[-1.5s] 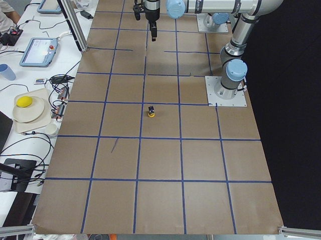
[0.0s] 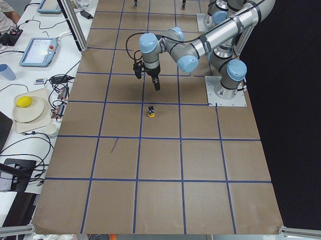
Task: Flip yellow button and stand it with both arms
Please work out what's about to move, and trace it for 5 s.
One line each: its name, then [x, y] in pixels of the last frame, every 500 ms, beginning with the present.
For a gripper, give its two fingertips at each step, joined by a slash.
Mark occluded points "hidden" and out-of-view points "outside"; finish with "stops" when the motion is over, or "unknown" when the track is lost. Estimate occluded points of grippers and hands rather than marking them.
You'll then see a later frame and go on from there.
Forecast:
yellow push button with black body: [151, 112] [151, 112] [151, 112] [150, 108] [147, 96] [145, 77] [146, 41] [146, 13] hidden hidden hidden
black two-finger gripper: [157, 91]/[158, 86] [156, 100]/[156, 96] [154, 109]/[153, 105] [152, 110]/[151, 107] [148, 99]/[148, 96] [146, 79]/[145, 77] [147, 41]/[144, 40] [148, 11]/[144, 11] [148, 7]/[144, 7] [149, 2]/[144, 2] [149, 0]/[144, 0]

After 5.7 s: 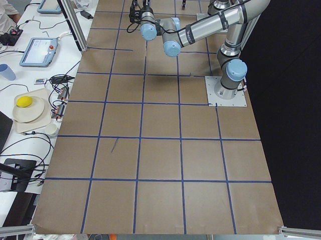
black two-finger gripper: [149, 0]/[144, 0] [149, 1]/[143, 1] [145, 10]/[141, 10] [141, 19]/[138, 19] [143, 27]/[142, 25] [147, 35]/[147, 31] [154, 40]/[155, 36] [161, 43]/[161, 39] [163, 45]/[163, 41] stops

